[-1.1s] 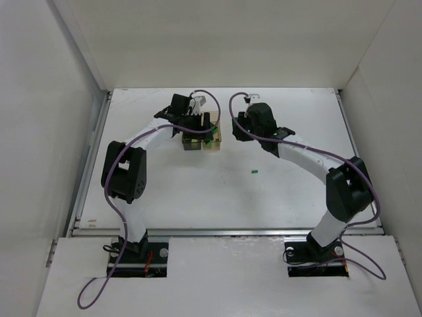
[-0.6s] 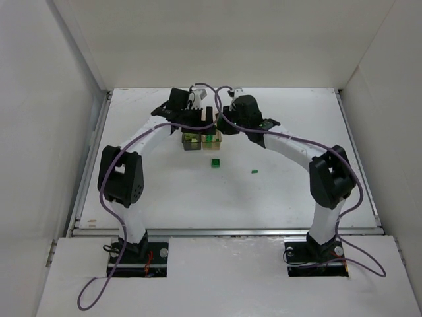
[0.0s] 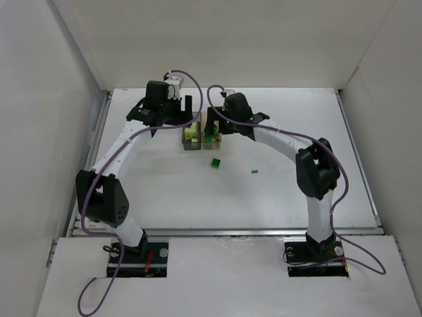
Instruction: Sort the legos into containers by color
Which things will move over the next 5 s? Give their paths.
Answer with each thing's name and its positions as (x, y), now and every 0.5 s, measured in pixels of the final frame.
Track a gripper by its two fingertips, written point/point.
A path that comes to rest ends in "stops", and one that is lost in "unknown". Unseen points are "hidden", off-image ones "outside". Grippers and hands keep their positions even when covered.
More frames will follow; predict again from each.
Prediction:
robot's left gripper: (174, 116)/(192, 119) (165, 123)/(183, 125) (160, 129)/(179, 131) (160, 131)/(179, 132) (158, 129)/(178, 130) (158, 128)/(177, 129) (158, 128)/(177, 129) (156, 128)/(176, 129) (155, 128)/(174, 128) (155, 130)/(175, 131) (155, 131)/(174, 132)
robot's right gripper: (206, 131)/(224, 129) (246, 169)/(263, 167) (250, 167)/(271, 170) (251, 162)/(260, 176) (252, 165)/(257, 175) (255, 171)/(255, 171) (236, 147)/(236, 147) (213, 129)/(215, 128) (209, 136)/(224, 131) (208, 159)/(225, 159) (211, 161)/(226, 162)

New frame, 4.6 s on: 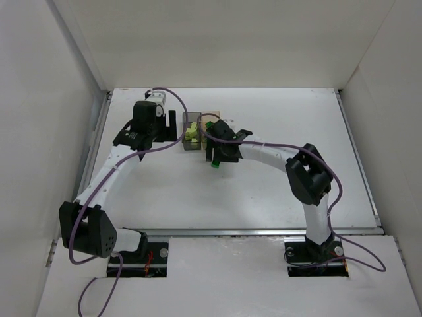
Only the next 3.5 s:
square green lego brick: (216, 163) (217, 163) (218, 164) hidden (212, 136) stops
robot's left gripper: (155, 131)/(175, 132) (155, 131)/(174, 132) (155, 131)/(174, 132) (152, 130)/(172, 131) (148, 130)/(168, 130) (145, 138)/(165, 137) (111, 130)/(131, 126) (113, 128)/(134, 123)
robot's right gripper: (210, 159)/(227, 160) (211, 163)/(226, 164) (218, 164)/(226, 164) (201, 117)/(209, 116) (202, 125)/(223, 119) (315, 103)/(337, 116) (327, 122)/(349, 136) (327, 121)/(349, 135)

